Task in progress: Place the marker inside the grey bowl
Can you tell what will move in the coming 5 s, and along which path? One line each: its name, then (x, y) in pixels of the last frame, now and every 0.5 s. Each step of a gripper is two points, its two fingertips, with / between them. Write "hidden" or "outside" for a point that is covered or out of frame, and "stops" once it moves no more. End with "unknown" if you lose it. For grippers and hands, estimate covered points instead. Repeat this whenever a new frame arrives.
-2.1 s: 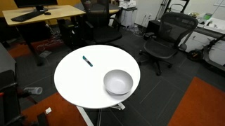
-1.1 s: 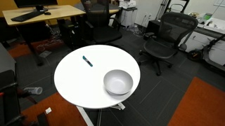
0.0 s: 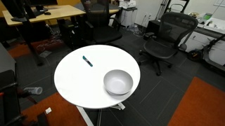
gripper: (31, 26)/(34, 18) (41, 35)/(47, 26) (48, 41)/(54, 31) (51, 43)/(59, 33) (53, 46)/(64, 37) (57, 47)/(69, 39) (64, 49)/(75, 42) (73, 51)/(83, 45) (78, 54)/(88, 48) (79, 58)/(89, 52) (80, 61)/(90, 55)

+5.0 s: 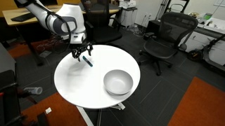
teal and black marker: (88, 61) (88, 61) (88, 61) (89, 58) (91, 54) (92, 50) (99, 43) (106, 40) (115, 41) (118, 50) (120, 58)
gripper: (80, 61)/(90, 55) (81, 62)/(91, 57) (84, 63)/(91, 59) (87, 62)/(89, 61) (88, 60)/(90, 59) (91, 51)/(93, 50) (98, 45)/(100, 43) (104, 41)/(106, 40) (113, 43)/(116, 41) (117, 51)/(120, 49) (118, 60)/(121, 58)

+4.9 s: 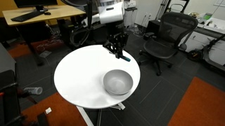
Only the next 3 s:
teal and black marker: (120, 56) (119, 65) (117, 72) (115, 81) (118, 84) stops
gripper: (119, 58)/(121, 56) (117, 67)/(120, 65) (115, 73)/(118, 71) (113, 77)/(119, 73) (111, 75)/(124, 67) (114, 63)/(127, 54) (114, 53)/(128, 43)

